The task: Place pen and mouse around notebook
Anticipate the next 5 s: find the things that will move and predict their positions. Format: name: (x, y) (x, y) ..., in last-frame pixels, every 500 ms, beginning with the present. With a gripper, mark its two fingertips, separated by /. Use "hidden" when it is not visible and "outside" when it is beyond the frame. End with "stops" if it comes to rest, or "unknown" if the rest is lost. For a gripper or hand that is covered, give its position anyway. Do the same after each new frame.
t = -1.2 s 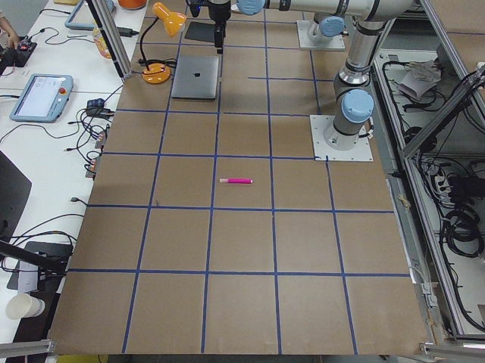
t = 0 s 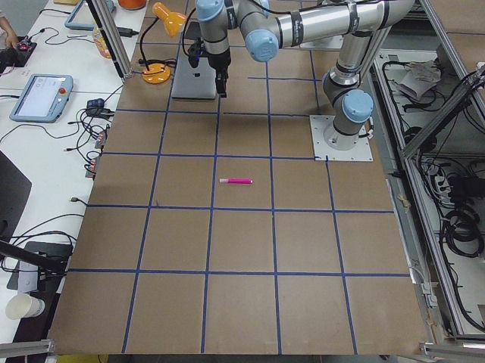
pink pen with white cap: (236, 181) (236, 181) (236, 181) (236, 181) (236, 180) (234, 163) (232, 136) (233, 97) (236, 86) (240, 80) (243, 74)
robot's left gripper: (225, 99)/(226, 81) (229, 154)/(227, 135) (227, 183)/(227, 165) (229, 186)/(229, 171) (229, 181)/(229, 177) (229, 176)/(229, 173) (225, 140)/(225, 137) (228, 100)/(226, 98) (235, 79)/(233, 78) (236, 75)/(233, 74) (245, 79)/(242, 79)
robot's right gripper: outside outside outside outside (238, 3)/outside (237, 8)/outside (238, 11)/(239, 3) stops

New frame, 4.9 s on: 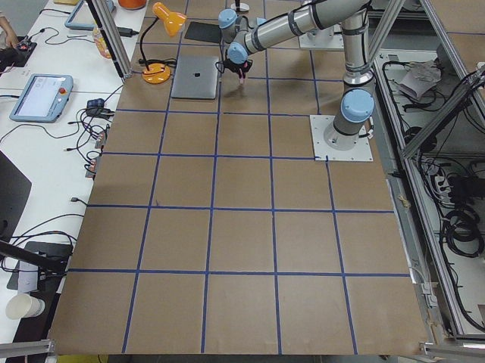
white computer mouse: (240, 7) (230, 7) (221, 8) (211, 8) (202, 19) (198, 25) (199, 28) stops
robot's left gripper: (245, 78)/(242, 78) (246, 81)/(240, 82) (248, 81)/(233, 78) (244, 81)/(235, 70) (235, 69)/(235, 54) (227, 56)/(229, 42) (221, 52)/(223, 38) stops
robot's right gripper: (240, 11)/(240, 5) (237, 7)/(238, 2) (226, 7)/(227, 1) (210, 15)/(212, 9) (198, 25)/(200, 19) (198, 30)/(200, 23) (198, 28)/(201, 19) (209, 6)/outside outside outside outside

